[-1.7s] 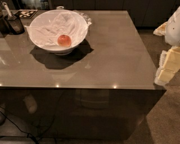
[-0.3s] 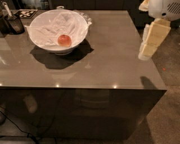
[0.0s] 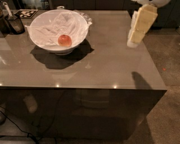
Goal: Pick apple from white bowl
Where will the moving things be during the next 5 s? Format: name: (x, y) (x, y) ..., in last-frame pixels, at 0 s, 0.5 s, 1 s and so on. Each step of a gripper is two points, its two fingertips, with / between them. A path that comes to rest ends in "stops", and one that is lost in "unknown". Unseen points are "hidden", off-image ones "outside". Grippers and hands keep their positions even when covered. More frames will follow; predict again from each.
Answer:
robot gripper with yellow fingers: (132, 45)/(130, 0) (123, 36)/(123, 0) (110, 29)/(111, 0) (99, 23)/(101, 0) (97, 21)/(99, 0) (85, 22)/(88, 0) (77, 23)/(80, 0) (74, 26)/(76, 0) (71, 31)/(73, 0) (70, 35)/(72, 5) (69, 37)/(71, 8)

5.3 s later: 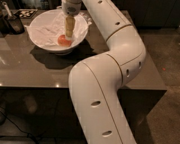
robot gripper with yellow fingers: (68, 39)/(70, 11) (67, 40)/(69, 12) (66, 40)/(67, 13) (66, 42)/(67, 16) (67, 45)/(70, 20) (68, 45)/(71, 21) (69, 45)/(71, 21) (69, 45)/(72, 21) (69, 45)/(71, 20) (67, 45)/(69, 20) (66, 45)/(68, 21)

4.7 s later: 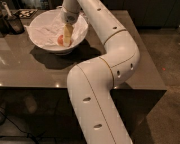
robot gripper with yellow fingers: (66, 45)/(69, 20) (65, 45)/(68, 21) (64, 45)/(67, 23) (64, 45)/(67, 24) (64, 46)/(66, 27) (64, 46)/(67, 30) (64, 47)/(67, 32) (65, 47)/(67, 34) (66, 47)/(67, 36) stops

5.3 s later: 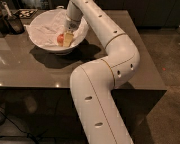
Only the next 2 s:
red apple: (64, 40) (62, 36) (61, 32) (60, 28) (58, 22)
robot gripper with yellow fingers: (66, 46)/(67, 37) (64, 42)/(66, 33) (64, 39)/(65, 29) (62, 36)/(64, 25) (61, 31)/(62, 19)

